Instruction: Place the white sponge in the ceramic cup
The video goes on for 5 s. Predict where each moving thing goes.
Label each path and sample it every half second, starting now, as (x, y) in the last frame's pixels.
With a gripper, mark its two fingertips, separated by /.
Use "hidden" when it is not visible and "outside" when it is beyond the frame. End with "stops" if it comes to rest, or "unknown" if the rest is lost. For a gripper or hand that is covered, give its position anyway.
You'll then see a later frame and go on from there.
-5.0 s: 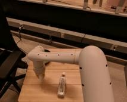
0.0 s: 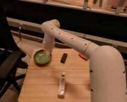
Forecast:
white sponge: (48, 54) (51, 54) (54, 54) (57, 54) (60, 54) (63, 55) (66, 55) (69, 55) (73, 55) (76, 55) (79, 55)
robot's right gripper: (50, 55)/(46, 55) (51, 54)/(47, 54) (53, 54)/(50, 53) (54, 53)/(51, 52) (57, 52)/(53, 51) (63, 51)/(59, 50) (66, 51)/(63, 50) (70, 53)/(67, 52) (75, 55)/(71, 54) (79, 56)/(75, 54) (81, 57)/(77, 55)

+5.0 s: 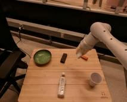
white sponge: (79, 55) (80, 56) (81, 57) (83, 59) (84, 60) (85, 61) (87, 62) (88, 63) (89, 64) (91, 66) (92, 67)
robot's right gripper: (81, 57)/(77, 55) (83, 58)/(79, 56) (85, 60)/(81, 58) (85, 61)/(82, 59) (87, 63)/(83, 60) (88, 64)/(85, 62) (89, 66)/(86, 63) (90, 66)/(86, 64) (91, 67)/(88, 65) (91, 68)/(88, 65) (92, 68)/(89, 66)

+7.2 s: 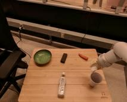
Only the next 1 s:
robot's right gripper: (94, 70)/(91, 68) (95, 71)/(91, 68) (98, 74)/(91, 69)

